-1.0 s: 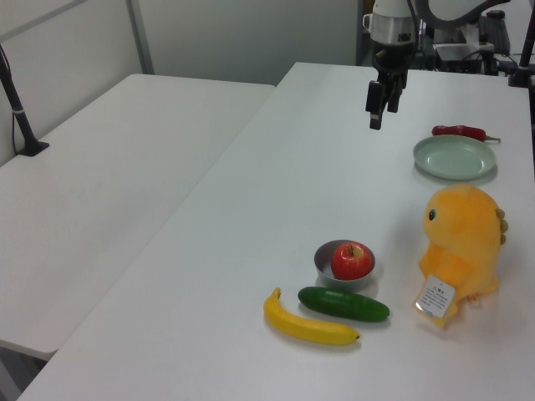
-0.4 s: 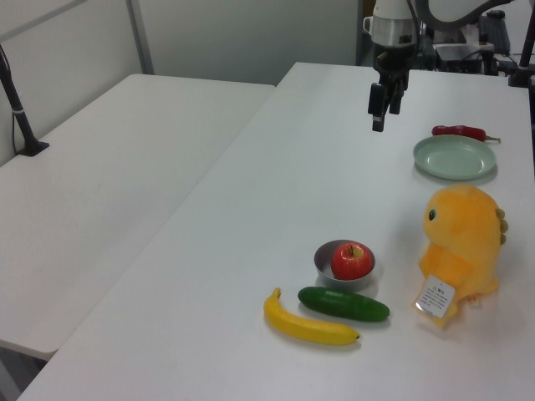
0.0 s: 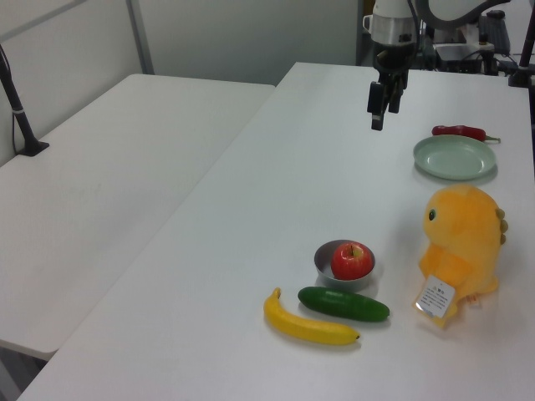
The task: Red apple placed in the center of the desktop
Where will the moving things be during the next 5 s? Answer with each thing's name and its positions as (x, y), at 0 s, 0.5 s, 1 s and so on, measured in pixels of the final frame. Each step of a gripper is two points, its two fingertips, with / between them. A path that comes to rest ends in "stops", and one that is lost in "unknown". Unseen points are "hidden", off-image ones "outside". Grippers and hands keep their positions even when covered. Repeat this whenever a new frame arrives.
red apple: (352, 262) (352, 262) (352, 262) (352, 262) (351, 263) (347, 262) (335, 251) (319, 219) (319, 179) (331, 163) (337, 171)
gripper: (393, 114)/(378, 130) (360, 135)/(339, 149) (353, 190)/(334, 209) (358, 234)/(344, 262) (360, 246)/(347, 276) (355, 253)/(345, 277) (344, 243)/(332, 264) (330, 211)/(315, 230) (329, 170)/(312, 185) (343, 155)/(326, 169) (348, 166)/(332, 180)

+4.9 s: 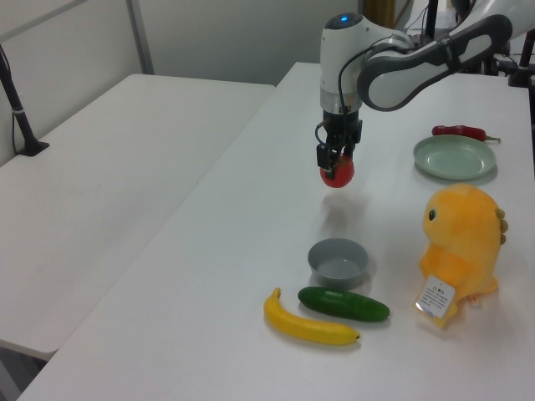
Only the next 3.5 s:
gripper: (348, 164)/(331, 179) (346, 165)/(330, 179) (348, 171)/(331, 186) (346, 162)/(325, 180) (354, 134)/(333, 153) (392, 99)/(374, 117) (399, 94)/(380, 110) (399, 92)/(381, 108)

